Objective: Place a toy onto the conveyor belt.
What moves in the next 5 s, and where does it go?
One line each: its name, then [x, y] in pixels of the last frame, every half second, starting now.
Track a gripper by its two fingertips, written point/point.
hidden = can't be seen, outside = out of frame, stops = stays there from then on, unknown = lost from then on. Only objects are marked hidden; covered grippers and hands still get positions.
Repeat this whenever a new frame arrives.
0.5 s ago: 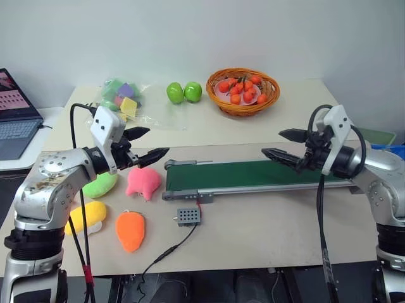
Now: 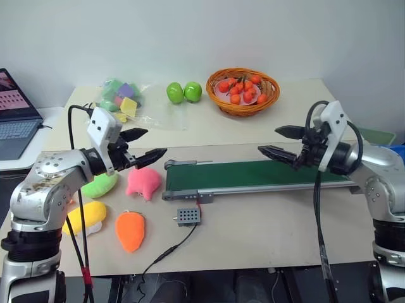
orange fish plush toy: [51, 204] [50, 204] [49, 204] [48, 205] [38, 202] [58, 180] [121, 168] [174, 160] [179, 168] [199, 171] [236, 169]
left gripper: [148, 131]/[167, 149] [98, 151]/[108, 165] [47, 172]/[50, 181] [44, 203]/[57, 202] [36, 203]/[49, 212] [57, 180]/[69, 190] [118, 164]/[125, 173] [168, 153]/[172, 161] [174, 160]/[177, 170] [180, 146]/[185, 171] [164, 124]/[176, 150]
right gripper: [275, 130]/[258, 148] [244, 138]/[235, 160] [213, 146]/[213, 172] [204, 147]/[205, 174] [205, 142]/[206, 170] [212, 137]/[209, 165] [219, 132]/[215, 161] [228, 127]/[221, 156] [234, 127]/[225, 156] [235, 126]/[227, 155] [245, 129]/[236, 157]

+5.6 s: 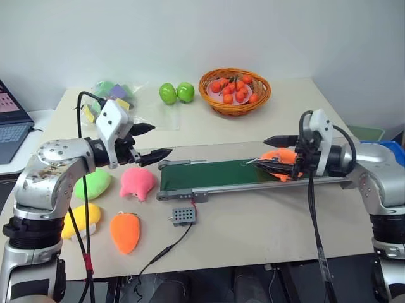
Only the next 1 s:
orange fish plush toy: [282, 164] [316, 162] [349, 161]
left gripper: [156, 127]/[173, 150] [164, 122]/[180, 146] [173, 116]/[189, 141]
right gripper: [263, 141]/[252, 162] [268, 133]/[256, 155] [274, 122]/[261, 147]

